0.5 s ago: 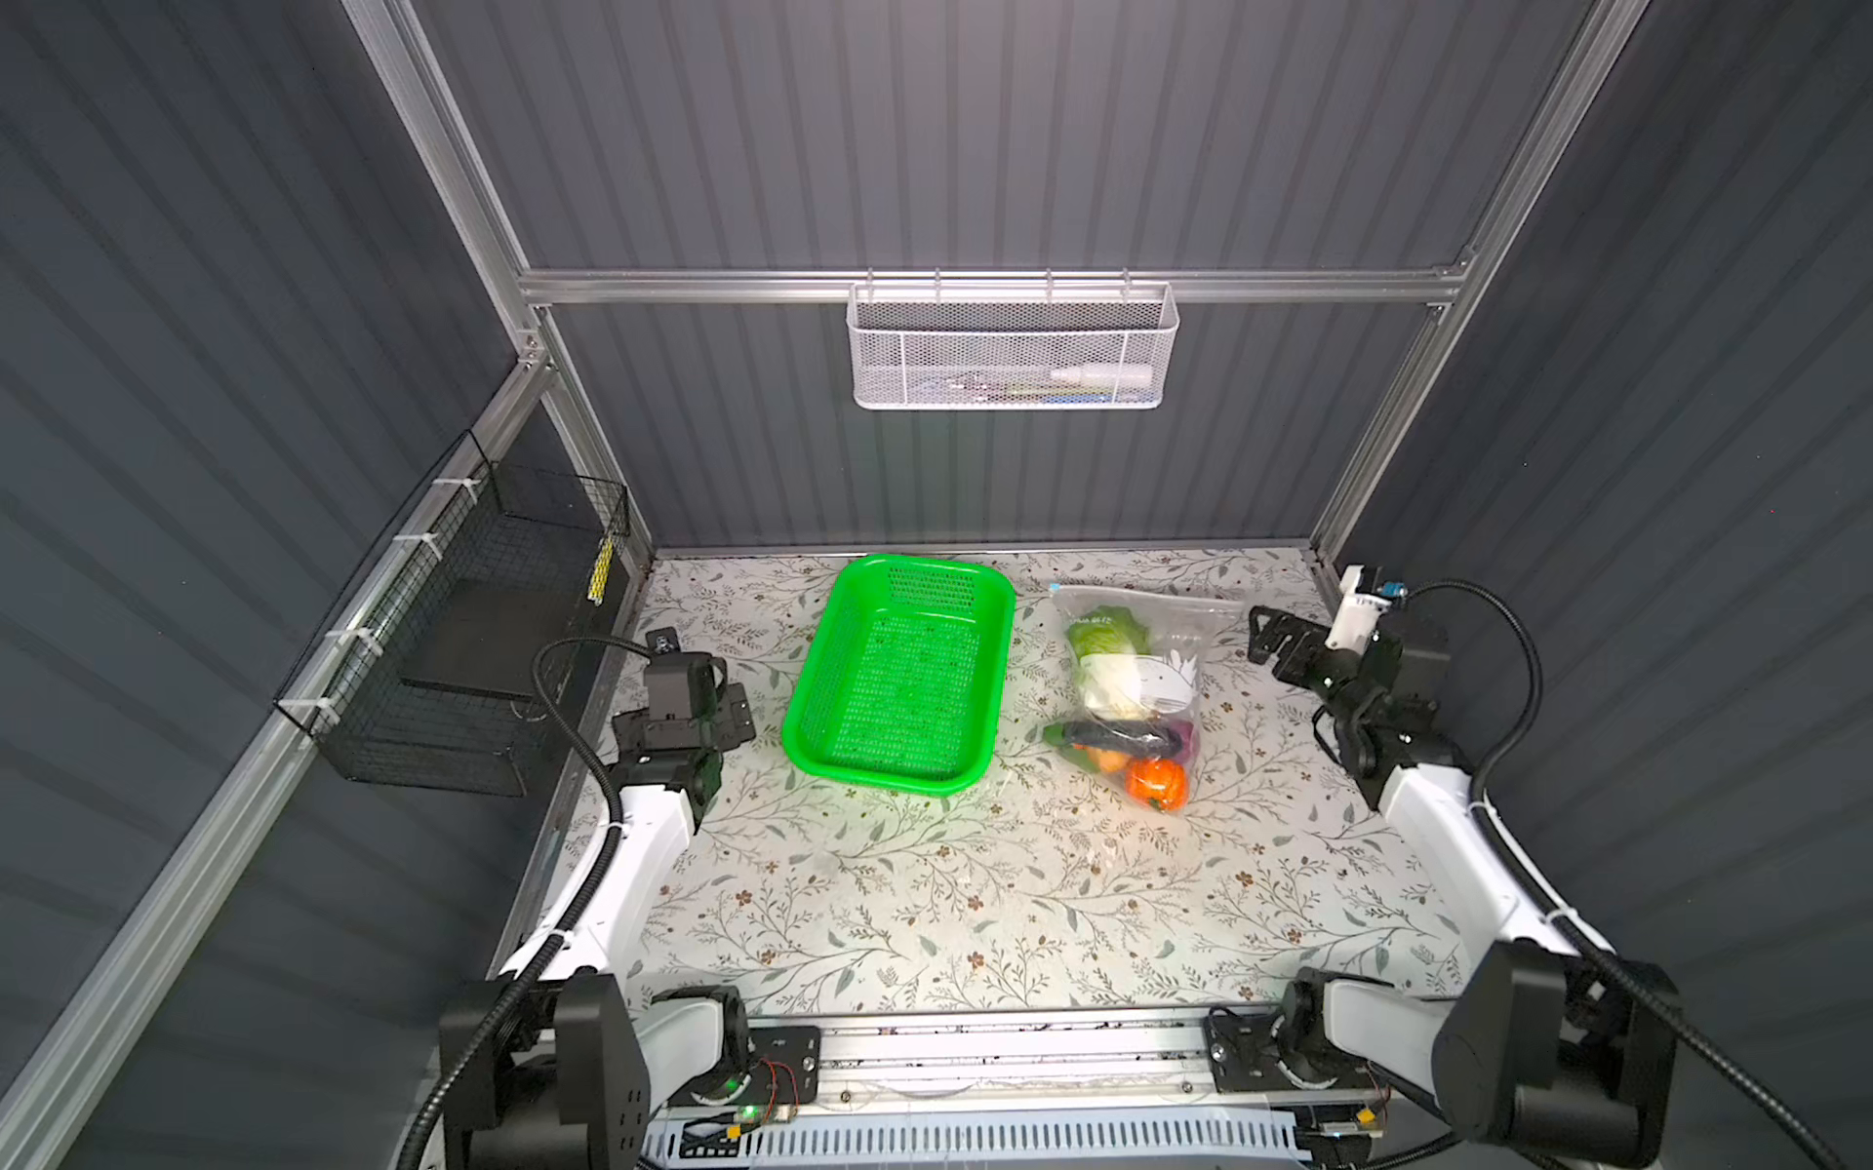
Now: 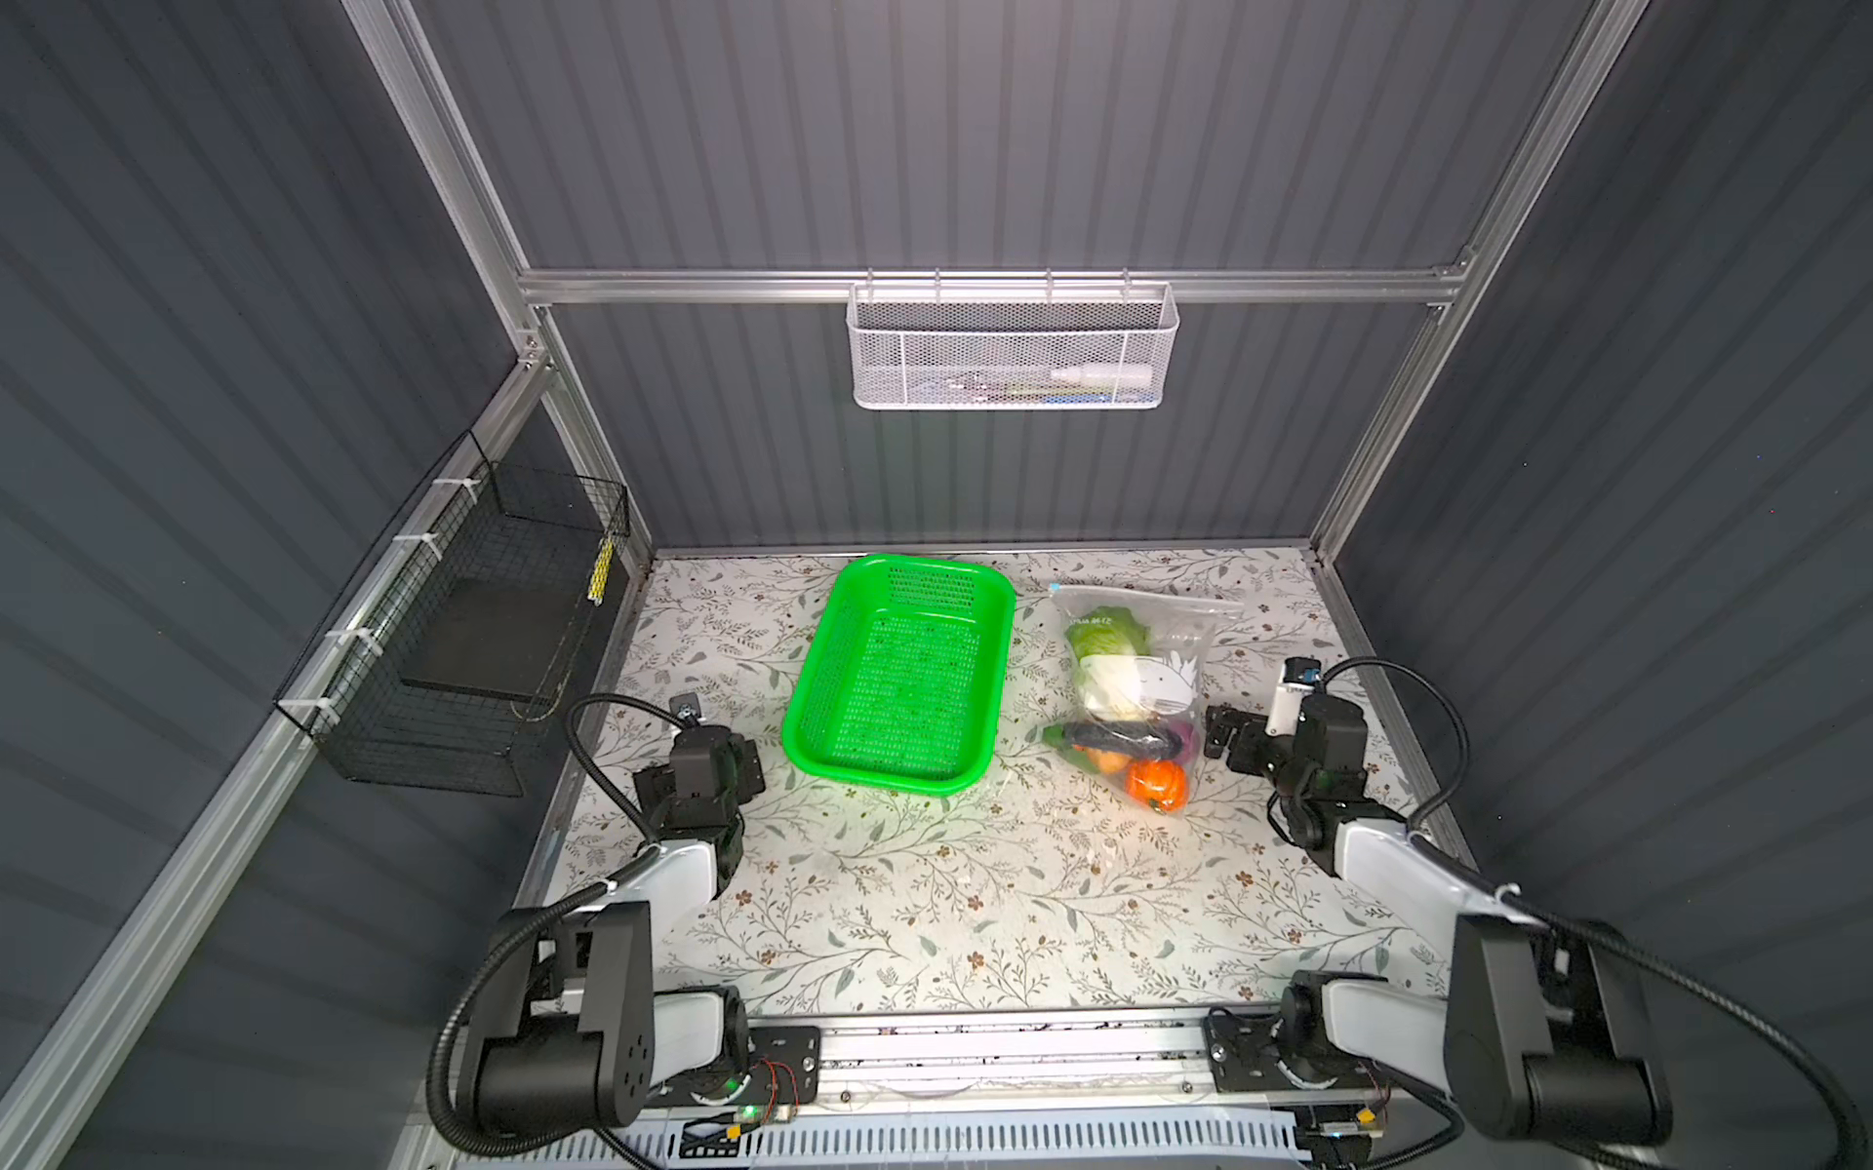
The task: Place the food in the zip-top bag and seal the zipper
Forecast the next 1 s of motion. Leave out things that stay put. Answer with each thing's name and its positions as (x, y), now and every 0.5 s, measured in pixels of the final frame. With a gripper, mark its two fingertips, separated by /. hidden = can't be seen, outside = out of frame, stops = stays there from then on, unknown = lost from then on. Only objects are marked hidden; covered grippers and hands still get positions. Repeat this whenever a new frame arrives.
robot's left gripper: (657, 771)/(731, 750) (706, 735)/(775, 721) (712, 724)/(781, 711)

